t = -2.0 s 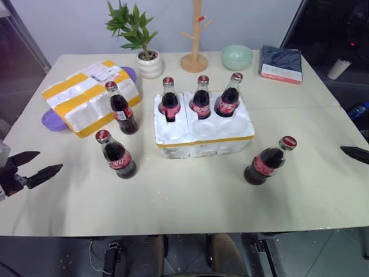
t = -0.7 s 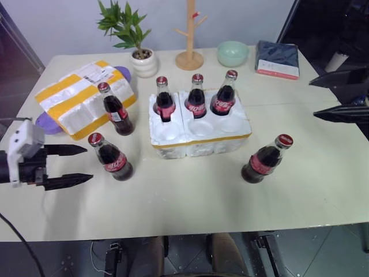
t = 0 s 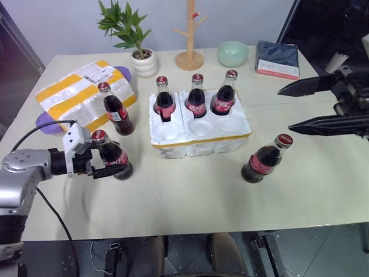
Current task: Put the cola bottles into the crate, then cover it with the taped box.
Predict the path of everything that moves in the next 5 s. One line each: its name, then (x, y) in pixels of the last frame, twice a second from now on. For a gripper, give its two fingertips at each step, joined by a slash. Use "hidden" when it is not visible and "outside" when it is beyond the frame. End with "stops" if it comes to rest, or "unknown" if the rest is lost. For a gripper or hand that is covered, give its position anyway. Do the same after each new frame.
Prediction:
glass cola bottle: (114, 158) (114, 153) (141, 83) (199, 99) (204, 117) (206, 118) stops
glass cola bottle: (117, 111) (117, 111) (121, 110) (121, 110) (121, 110) (121, 109) (123, 109) (123, 108) (120, 103) (115, 91) (111, 80)
left gripper: (119, 144)/(127, 166) (119, 145)/(129, 161) (152, 84)/(165, 104) (206, 95)/(214, 113) (210, 118)/(217, 133) (171, 104)/(184, 128) (104, 110)/(125, 125) (111, 102)/(130, 115) (117, 99)/(132, 112) (120, 90)/(135, 104) (124, 81)/(138, 96)
right gripper: (277, 93)/(288, 128) (277, 93)/(284, 126) (275, 98)/(278, 129) (280, 95)/(276, 125) (275, 95)/(269, 123) (268, 96)/(263, 123) (263, 98)/(259, 126) (264, 93)/(260, 120) (265, 92)/(260, 118) (265, 94)/(260, 120) (265, 97)/(260, 122)

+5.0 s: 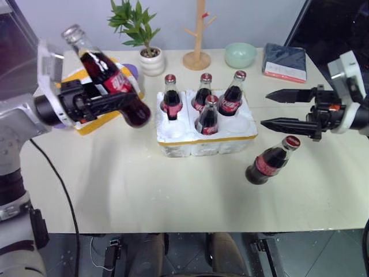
glass cola bottle: (111, 80) (164, 97) (165, 103) (170, 114) (171, 118) stops
glass cola bottle: (268, 162) (268, 162) (268, 162) (268, 162) (268, 162) (268, 162) (268, 162) (268, 162) (261, 142) (252, 117) (242, 107)
left gripper: (124, 81)/(138, 96) (169, 96)/(182, 112) (171, 100)/(180, 119) (175, 117)/(182, 133) (162, 103)/(164, 127) (161, 126)/(156, 156) (184, 130)/(180, 161) (189, 129)/(186, 159) (187, 124)/(186, 154) (184, 117)/(185, 147) (176, 107)/(180, 137)
right gripper: (265, 97)/(260, 122) (270, 97)/(264, 122) (273, 99)/(265, 123) (273, 99)/(264, 122) (298, 96)/(285, 120) (336, 114)/(315, 137) (300, 160)/(276, 172) (275, 156)/(255, 168) (264, 136)/(245, 149) (253, 113)/(236, 126) (242, 107)/(224, 117)

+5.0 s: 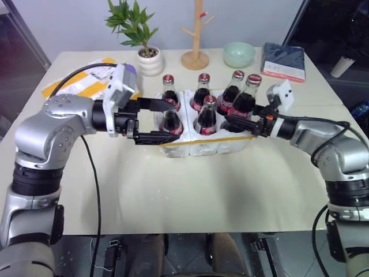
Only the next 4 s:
glass cola bottle: (242, 107) (237, 116) stops
white foam box with yellow tape: (92, 96) (92, 96) (92, 96) (92, 96) (92, 96) (106, 86) (141, 60) (176, 35) (212, 81)
left gripper: (176, 107)/(180, 137) (154, 108)/(162, 137) (61, 100)/(82, 126) (59, 105)/(75, 125) (57, 110)/(68, 123) (67, 99)/(75, 110) (92, 70)/(98, 82) (116, 42)/(120, 54) (152, 85)/(155, 97)
right gripper: (242, 107)/(224, 117) (259, 98)/(239, 116) (304, 81)/(291, 105) (308, 79)/(295, 105) (311, 78)/(299, 104) (314, 81)/(300, 107) (313, 88)/(298, 112) (313, 95)/(296, 118) (308, 101)/(291, 121)

